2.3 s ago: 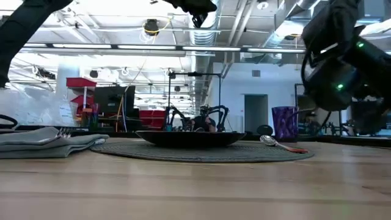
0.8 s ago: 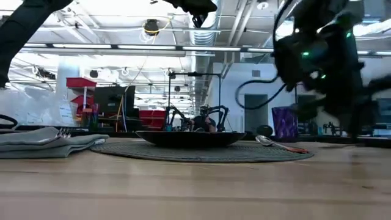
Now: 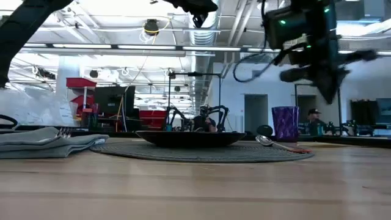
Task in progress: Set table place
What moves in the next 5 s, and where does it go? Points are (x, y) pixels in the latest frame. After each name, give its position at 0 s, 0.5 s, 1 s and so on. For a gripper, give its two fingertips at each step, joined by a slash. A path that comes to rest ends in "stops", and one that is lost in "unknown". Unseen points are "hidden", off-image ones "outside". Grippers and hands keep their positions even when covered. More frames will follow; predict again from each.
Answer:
wooden knife: (324, 145) (324, 145) (324, 145) (324, 145) (323, 145) (323, 145) (323, 145) (324, 145) (323, 144) (308, 144) (312, 145)
left gripper: (197, 28)/(200, 26) (197, 38)/(201, 37) (199, 38)/(202, 37) (199, 38)/(203, 37) (198, 38)/(202, 37) (197, 39)/(201, 38) stops
right gripper: (328, 104)/(332, 103) (318, 112)/(321, 111) (357, 133)/(362, 132) (363, 144)/(369, 144) (343, 144)/(348, 144) (314, 136)/(321, 136) (305, 143)/(309, 143) (294, 146)/(298, 146) (282, 144)/(286, 144) (291, 146)/(295, 145) (296, 146)/(300, 146)

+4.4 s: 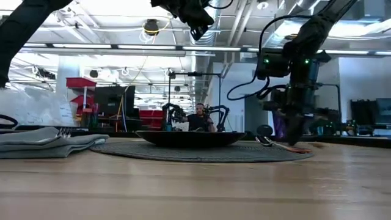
wooden knife: (307, 144) (311, 145) (316, 145) (323, 145) (327, 145) (329, 145) stops
right gripper: (290, 145)/(294, 145) (295, 146)/(299, 146) (300, 147)/(304, 147) (310, 127)/(315, 126) (319, 96)/(323, 95) (316, 57)/(324, 59) (316, 52)/(325, 55) (318, 56)/(326, 59) (319, 69)/(327, 72) (319, 97)/(329, 99) (325, 114)/(334, 115)

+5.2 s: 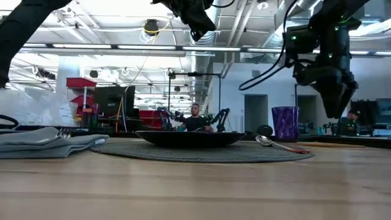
wooden knife: (331, 145) (330, 145) (330, 145) (324, 143) (295, 131) (278, 129) (276, 139) (275, 145) stops
left gripper: (194, 41)/(198, 40) (194, 41)/(198, 40) (194, 41)/(198, 40) (194, 42)/(197, 40) (193, 42)/(197, 41) (193, 43)/(196, 42) (192, 45)/(196, 44) (204, 59)/(207, 57) (233, 89)/(236, 88) (263, 120)/(265, 118) (271, 72)/(275, 69)
right gripper: (329, 118)/(337, 119) (335, 129)/(343, 129) (342, 140)/(349, 140) (342, 145)/(348, 145) (316, 124)/(321, 124) (297, 113)/(301, 114) (287, 117)/(292, 118) (290, 111)/(295, 113) (311, 90)/(318, 95) (332, 68)/(340, 76) (316, 72)/(323, 81)

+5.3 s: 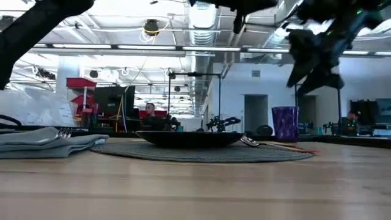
wooden knife: (275, 145) (275, 145) (275, 145) (273, 143) (269, 137) (270, 145) stops
metal spoon with red handle: (277, 146) (277, 146) (277, 146) (276, 146) (276, 146) (277, 146) (277, 146) (279, 146) (282, 147) (301, 146) (320, 146)
left gripper: (236, 34)/(239, 32) (214, 27)/(218, 26) (205, 33)/(208, 31) (198, 39)/(201, 38) (196, 40)/(199, 39) (193, 43)/(197, 42) (190, 53)/(194, 52) (190, 56)/(193, 54) (190, 56)/(194, 54) (192, 61)/(196, 59) (194, 66)/(198, 64)
right gripper: (287, 87)/(297, 97) (271, 120)/(282, 122) (276, 138)/(285, 138) (277, 143)/(285, 143) (275, 132)/(281, 133) (259, 116)/(263, 117) (262, 116)/(270, 122) (268, 130)/(275, 134) (274, 148)/(279, 147) (285, 136)/(292, 136) (295, 124)/(304, 124)

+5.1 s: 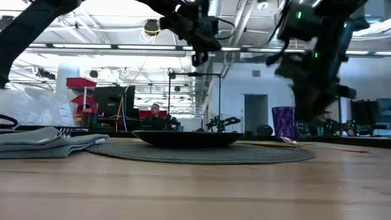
metal spoon with red handle: (324, 145) (324, 145) (324, 145) (324, 145) (324, 145) (324, 145) (324, 145) (324, 145) (324, 145) (324, 145) (313, 141)
left gripper: (194, 67)/(198, 65) (261, 71)/(265, 70) (200, 47)/(205, 46) (181, 61)/(185, 59) stops
right gripper: (298, 122)/(307, 122) (309, 92)/(318, 97) (274, 112)/(283, 115) (266, 142)/(276, 142) (270, 146)/(276, 146) (268, 135)/(272, 135) (259, 135)/(264, 135) (277, 143)/(282, 143) (284, 142)/(290, 142) (288, 127)/(298, 125) (285, 125)/(294, 123)

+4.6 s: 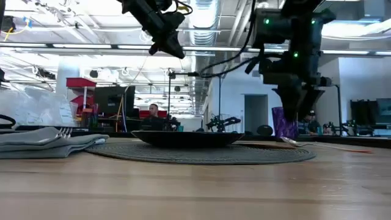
metal spoon with red handle: (324, 145) (310, 140) (296, 134) (282, 128) (276, 136) (271, 143) (270, 145) (267, 145) (267, 144) (274, 146) (271, 146)
round grey woven placemat: (200, 152) (200, 152) (200, 152) (200, 152) (200, 152) (199, 152) (199, 152) (196, 152) (196, 152) (218, 155) (220, 155)
black plate: (188, 139) (188, 139) (188, 139) (188, 139) (187, 139) (187, 139) (186, 139) (183, 139) (186, 140) (204, 141) (207, 141)
left gripper: (181, 59)/(185, 57) (181, 59)/(185, 58) (181, 60)/(184, 58) (180, 60)/(184, 58) (173, 70)/(177, 69) (166, 81)/(169, 80) (135, 113)/(141, 112) (112, 136)/(119, 134) (119, 136)/(124, 135) (137, 136)/(142, 134) (132, 126)/(140, 126)
right gripper: (289, 123)/(300, 121) (284, 125)/(293, 124) (279, 127)/(286, 126) (274, 129)/(279, 129) (272, 128)/(277, 128) (270, 127)/(276, 128) (273, 131)/(277, 131) (271, 142)/(276, 142) (281, 144)/(287, 144) (303, 140)/(310, 140) (304, 133)/(311, 133)

